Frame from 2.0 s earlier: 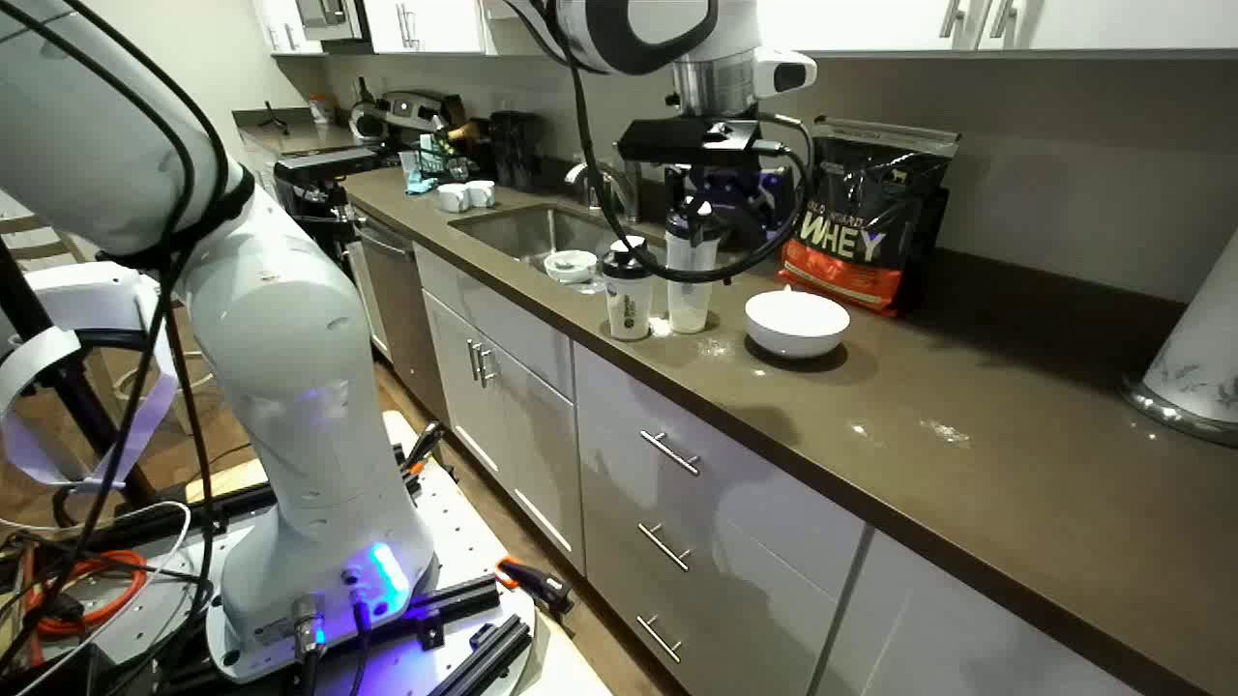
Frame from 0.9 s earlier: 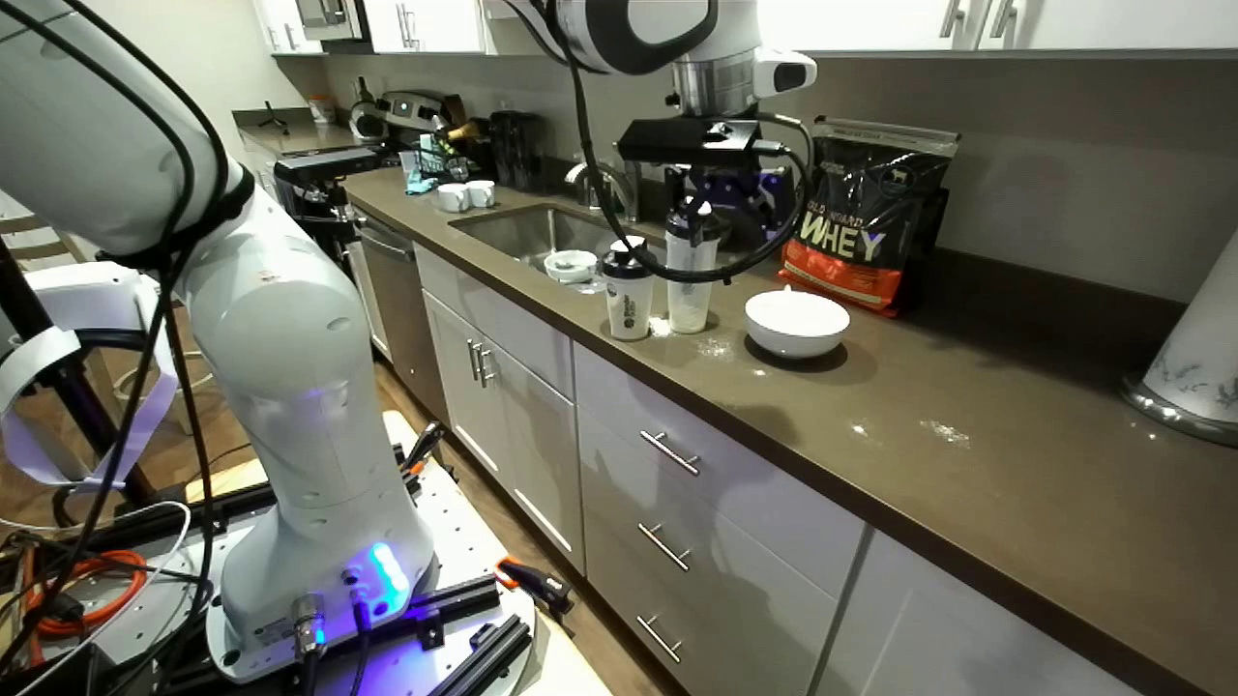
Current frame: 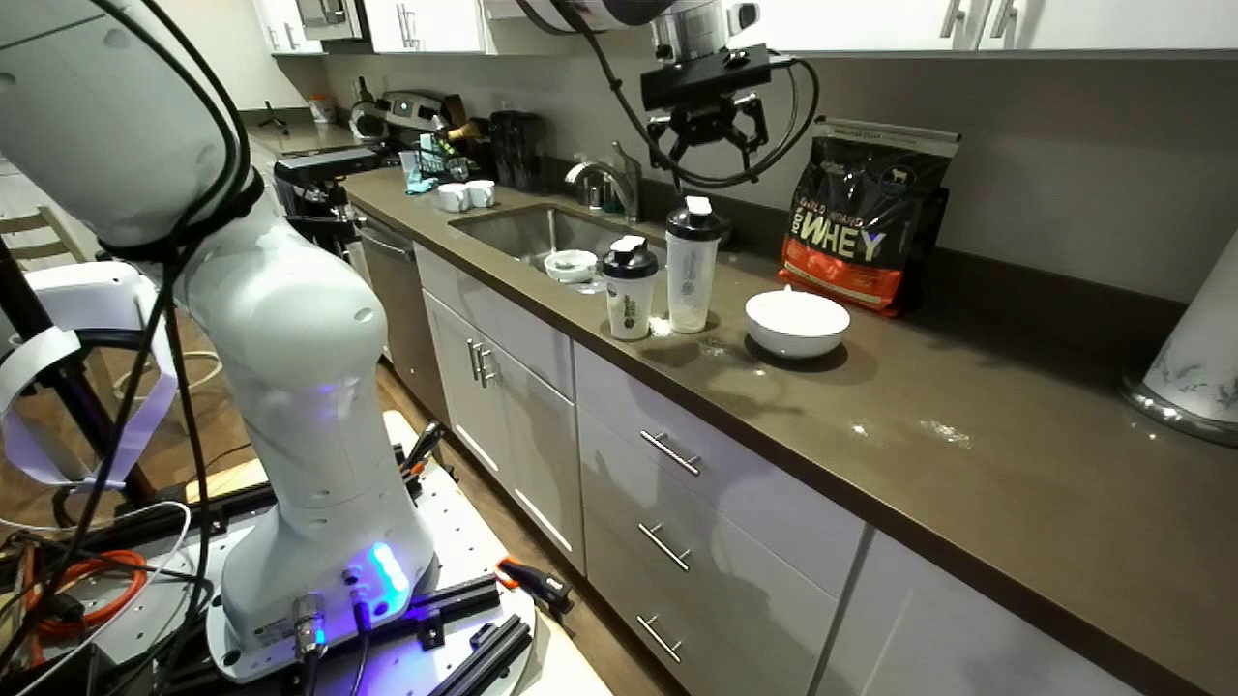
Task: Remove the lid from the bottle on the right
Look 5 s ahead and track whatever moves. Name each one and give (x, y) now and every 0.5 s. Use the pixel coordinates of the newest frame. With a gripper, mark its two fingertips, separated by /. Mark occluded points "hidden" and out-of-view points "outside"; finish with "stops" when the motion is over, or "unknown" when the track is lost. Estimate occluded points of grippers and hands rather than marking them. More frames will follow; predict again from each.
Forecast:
gripper: (746, 179)/(684, 192) (760, 185)/(703, 199) (743, 182)/(687, 192) (729, 185)/(673, 189) (717, 193)/(664, 197) (712, 202)/(667, 205) stops

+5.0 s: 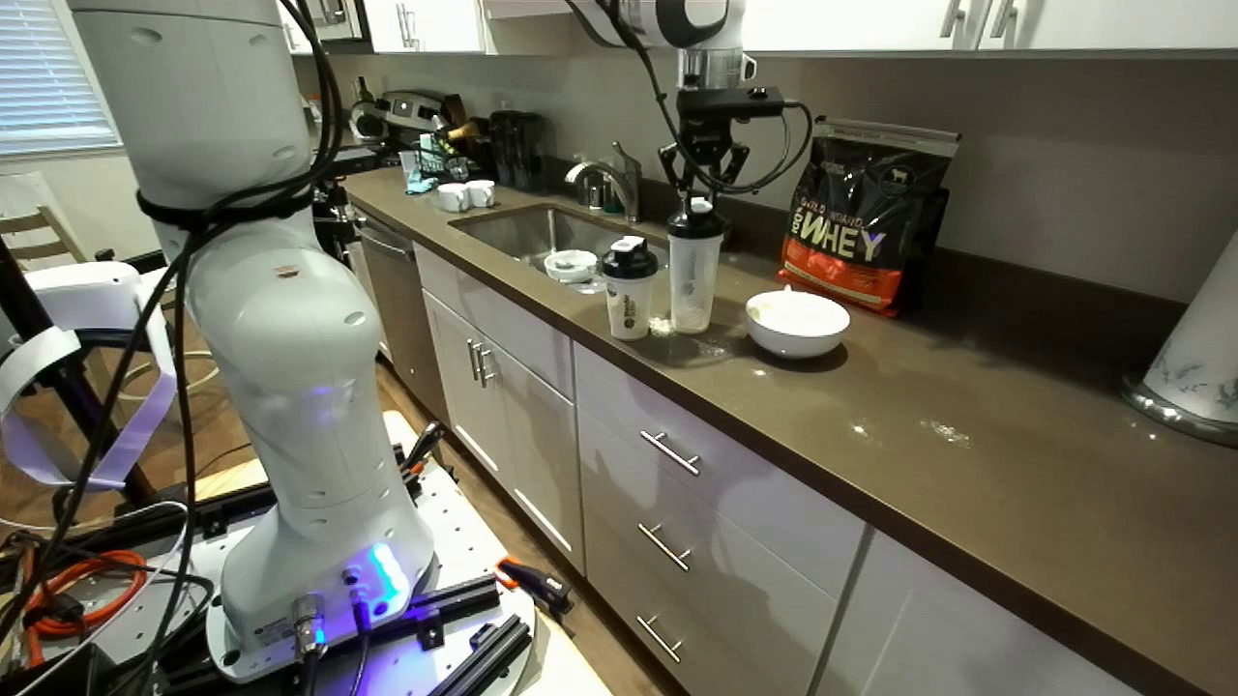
black lid with white flip cap: (696, 218) (696, 213) (698, 213) (718, 204) (753, 218) (791, 245) (826, 286) (850, 316) (870, 341) (874, 361) (876, 380)
gripper: (711, 211)/(690, 213) (711, 203)/(690, 205) (716, 203)/(694, 205) (735, 195)/(712, 197) (769, 207)/(745, 207) (811, 237)/(784, 236) (845, 278)/(817, 276) (871, 318)/(842, 314) (888, 335)/(860, 331) (902, 355)/(869, 349) (927, 330)/(861, 321)

